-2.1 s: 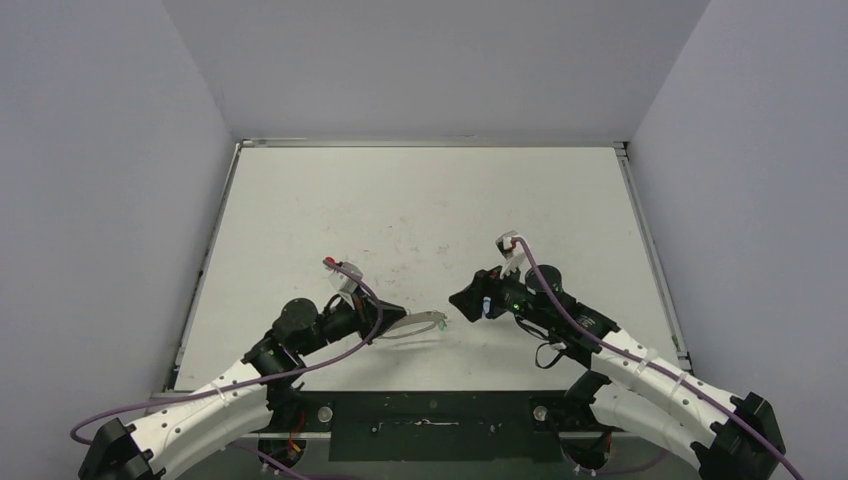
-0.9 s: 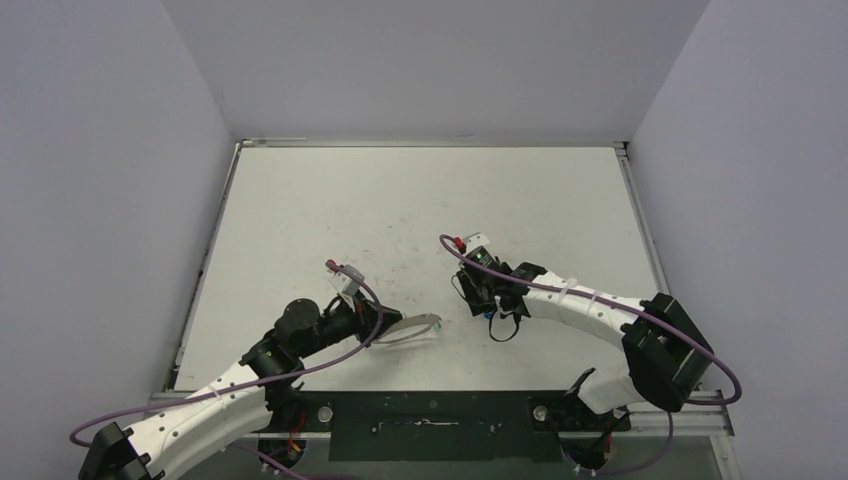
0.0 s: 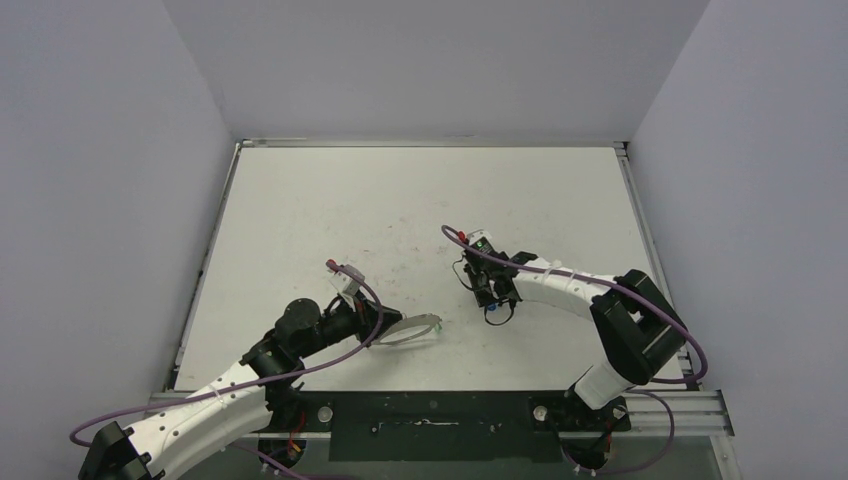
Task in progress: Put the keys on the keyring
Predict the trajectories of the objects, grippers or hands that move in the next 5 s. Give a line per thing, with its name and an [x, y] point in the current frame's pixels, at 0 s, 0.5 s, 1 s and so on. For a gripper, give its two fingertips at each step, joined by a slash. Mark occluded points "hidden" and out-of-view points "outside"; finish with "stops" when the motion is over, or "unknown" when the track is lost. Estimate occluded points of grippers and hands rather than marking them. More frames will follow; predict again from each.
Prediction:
key with blue tag: [492, 306] [478, 304] [477, 305] [476, 304] [477, 301] [466, 308] [427, 335] [409, 338] [409, 331] stops
robot's right gripper: [484, 299]/[490, 296] [480, 292]/[482, 291] [479, 298]/[488, 294] [482, 298]/[484, 297] [487, 290]/[489, 289] [464, 307]/[466, 306] [429, 331]/[430, 329] [408, 331]/[409, 329] [409, 321]/[411, 319] stops

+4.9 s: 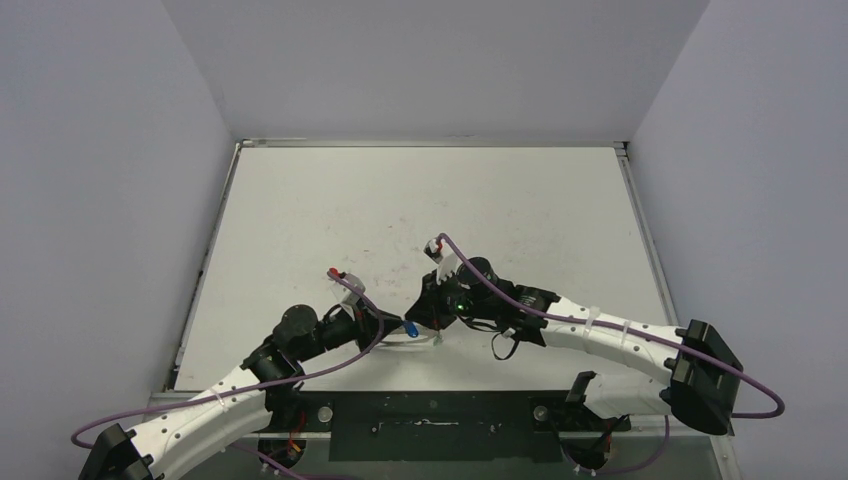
robot's right gripper: [406, 316]/[408, 314] [413, 322]/[414, 321] [407, 322]/[409, 321] [409, 322]/[410, 321] [410, 324]/[413, 322] [406, 325]/[408, 324] [406, 323]/[408, 322] [409, 321]/[411, 320] [408, 323]/[413, 320] [405, 324]/[423, 309] [418, 342]/[430, 315]

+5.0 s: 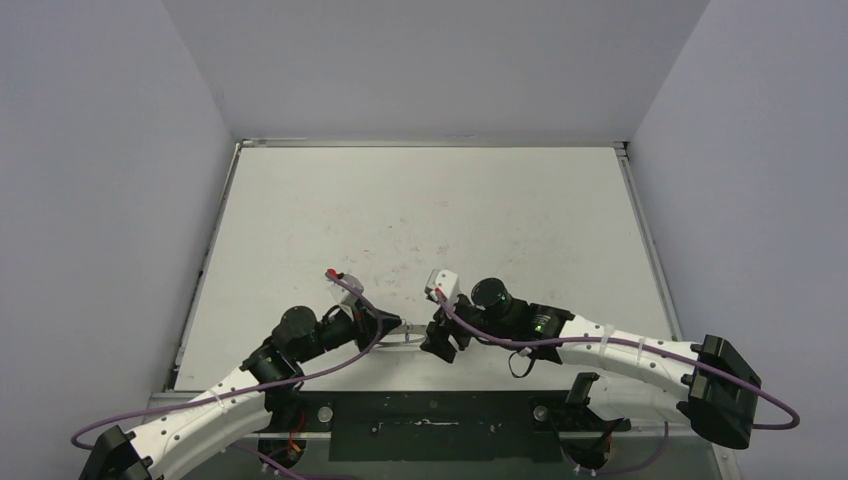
large flat metal keyring: [403, 334] [402, 334] [401, 334] [407, 332] [413, 331] [418, 332] [421, 333] [421, 337] stops
robot's left gripper: [399, 317]/[401, 319] [400, 318]/[401, 320] [399, 317]/[400, 319] [400, 314]/[402, 316] [407, 316]/[408, 318] [415, 321]/[415, 323] [416, 326]/[417, 329] stops
robot's right gripper: [421, 345]/[432, 317] [415, 330]/[419, 318] [414, 327]/[415, 323] [424, 323]/[425, 319] [430, 325]/[430, 320] [434, 326]/[434, 322] [435, 329]/[436, 324] [433, 332]/[434, 328] [430, 336]/[434, 320] [425, 342]/[427, 321] [417, 339]/[417, 329]

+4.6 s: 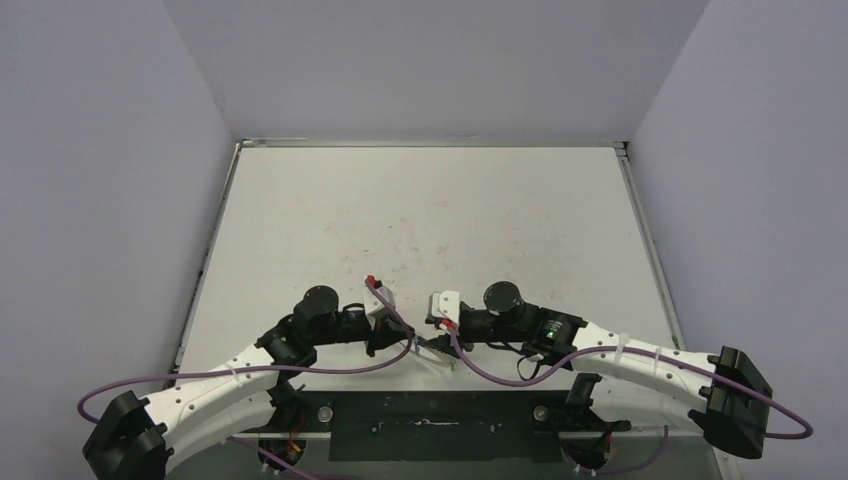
large flat metal keyring: [421, 345] [421, 342] [419, 334] [420, 325] [420, 325] [420, 325] [421, 324] [420, 326] [419, 327] [417, 324] [413, 323]
key with green tag: [453, 366] [457, 365] [444, 359] [447, 356] [447, 352] [449, 349] [451, 348] [453, 352] [448, 352] [444, 352] [437, 354]
robot's left gripper: [414, 330]/[415, 333] [414, 332]/[415, 335] [409, 322]/[412, 333] [409, 333]/[414, 350] [410, 321]/[419, 342] [419, 317]/[428, 336] [422, 319]/[423, 322] [412, 324]/[413, 327] [405, 317]/[406, 320] [400, 312]/[402, 315] [390, 308]/[392, 311]
robot's right gripper: [423, 342]/[424, 322] [416, 335]/[416, 332] [419, 324]/[420, 322] [420, 320]/[421, 317] [421, 319]/[421, 316] [420, 319]/[421, 316] [420, 317]/[421, 315] [420, 318]/[421, 315] [418, 318]/[418, 315] [415, 317]/[416, 314] [408, 313]/[409, 310]

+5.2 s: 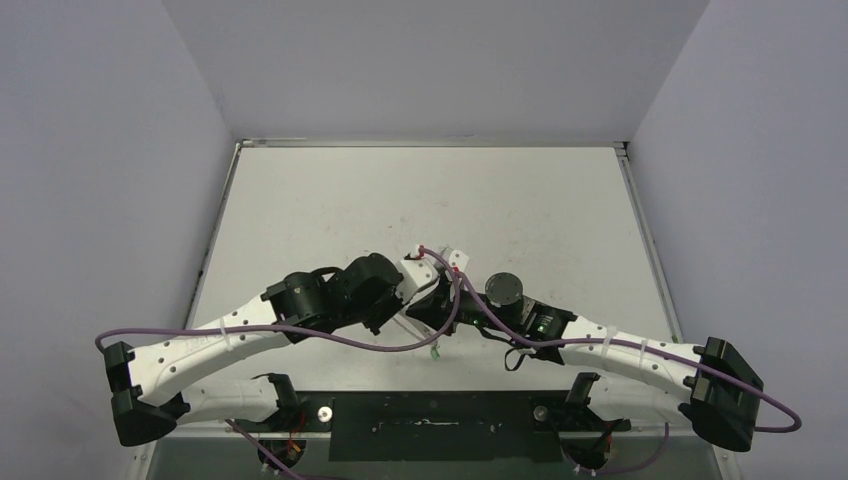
large flat metal keyring: [412, 322] [409, 324] [404, 328] [398, 327] [400, 325] [405, 327] [410, 333] [414, 345] [422, 350] stops
key with blue tag: hidden hidden hidden hidden [382, 290] [394, 295] [404, 298] hidden [415, 341] stops
key with green tag: [435, 351] [432, 354] [423, 355] [416, 352] [419, 353] [424, 360] [430, 370] [440, 380] [450, 378] stops
robot's left gripper: [389, 305]/[390, 308] [386, 302]/[388, 304] [384, 302]/[385, 305] [381, 297]/[381, 300] [385, 290]/[385, 293] [397, 298]/[397, 301] [411, 288]/[409, 309] [399, 279]/[405, 310] [401, 327]/[406, 348] [411, 344]/[413, 354] [416, 340]/[418, 354]
robot's right gripper: [407, 311]/[408, 309] [404, 310]/[405, 307] [404, 310]/[405, 308] [399, 309]/[400, 308] [396, 309]/[397, 308] [397, 318]/[398, 317] [405, 333]/[406, 332] [413, 337]/[414, 336] [420, 342]/[420, 340] stops

